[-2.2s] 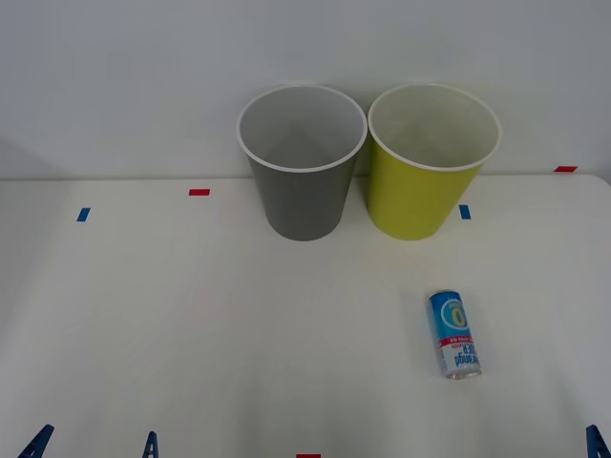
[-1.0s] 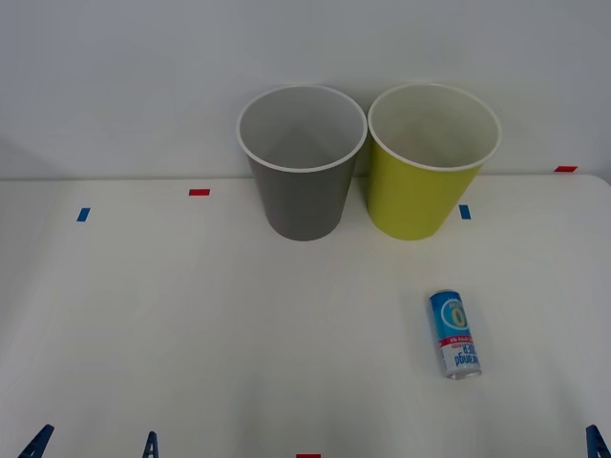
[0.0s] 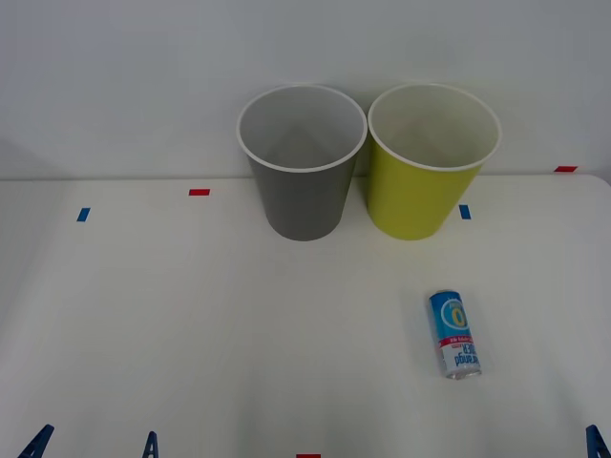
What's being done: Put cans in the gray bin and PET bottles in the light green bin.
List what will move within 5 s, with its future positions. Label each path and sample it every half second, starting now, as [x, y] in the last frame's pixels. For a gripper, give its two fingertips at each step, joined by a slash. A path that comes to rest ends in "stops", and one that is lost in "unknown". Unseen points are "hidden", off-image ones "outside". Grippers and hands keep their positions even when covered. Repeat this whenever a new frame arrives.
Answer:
robot's right gripper: [598, 432]/outside [599, 432]/outside [598, 432]/outside [599, 432]/outside [598, 432]/outside [579, 432]/outside [542, 402]/outside [520, 367]/[597, 360] [492, 355]/[565, 349] [493, 337]/[568, 340] [460, 303]/[531, 305]

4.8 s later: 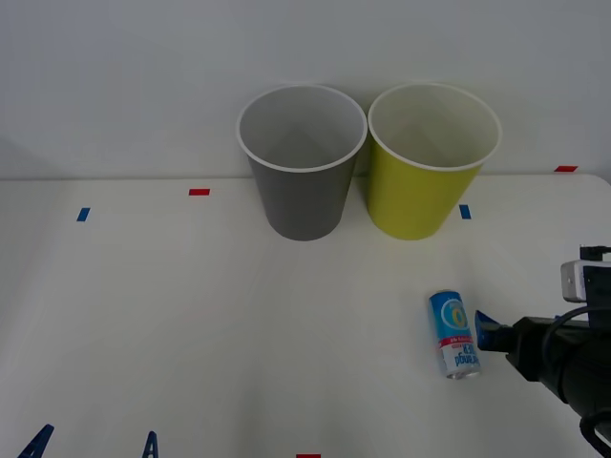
blue and white drink can: [454, 335] [454, 335] [454, 335] [454, 335] [454, 335] [454, 335] [454, 335] [455, 335] [455, 337] [468, 333] [465, 312]
robot's right gripper: [480, 312]/[554, 318] [446, 308]/[514, 307] [437, 314]/[500, 309] [429, 319]/[488, 315] [428, 316]/[485, 314] [424, 314]/[479, 317] [415, 314]/[470, 319] [432, 316]/[455, 317] [442, 317]/[443, 317] [451, 310]/[453, 310] [447, 288]/[448, 287]

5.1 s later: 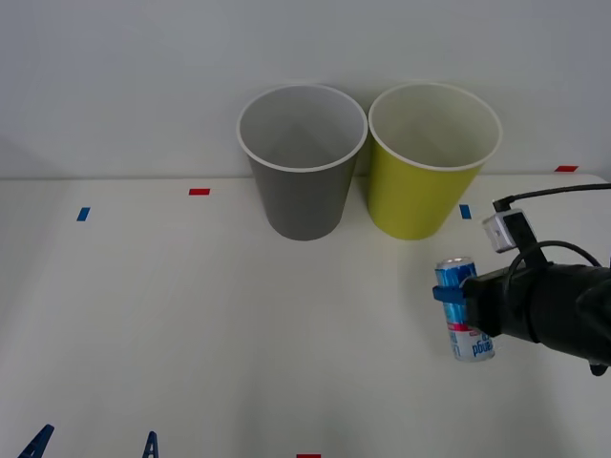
blue and white drink can: [465, 309] [452, 240] [419, 176] [376, 116] [332, 56] [299, 35] [304, 38] [305, 42] hidden hidden hidden
robot's right gripper: [444, 281]/[445, 281] [440, 209]/[442, 209] [390, 106]/[391, 106] [344, 35]/[345, 34] outside outside outside [282, 2]/outside [247, 4]/outside [247, 4]/outside [319, 26]/[397, 2]

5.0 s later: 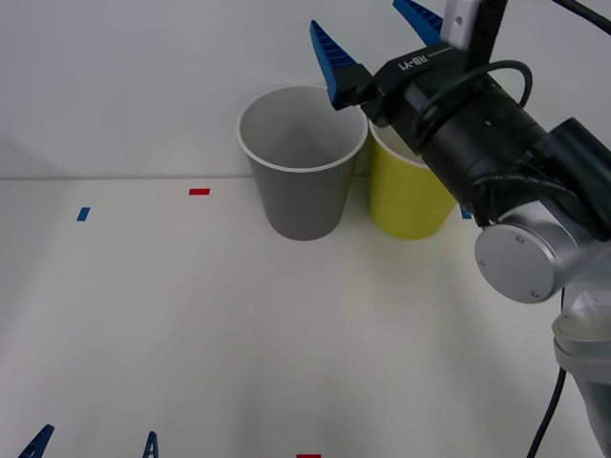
robot's right gripper: [319, 26]/[397, 2] [391, 92]/[466, 72] [433, 175]/[505, 157] [442, 193]/[514, 178] [458, 224]/[531, 207] [491, 302]/[569, 287] [523, 368]/[609, 353] [534, 410]/outside [534, 416]/outside stops

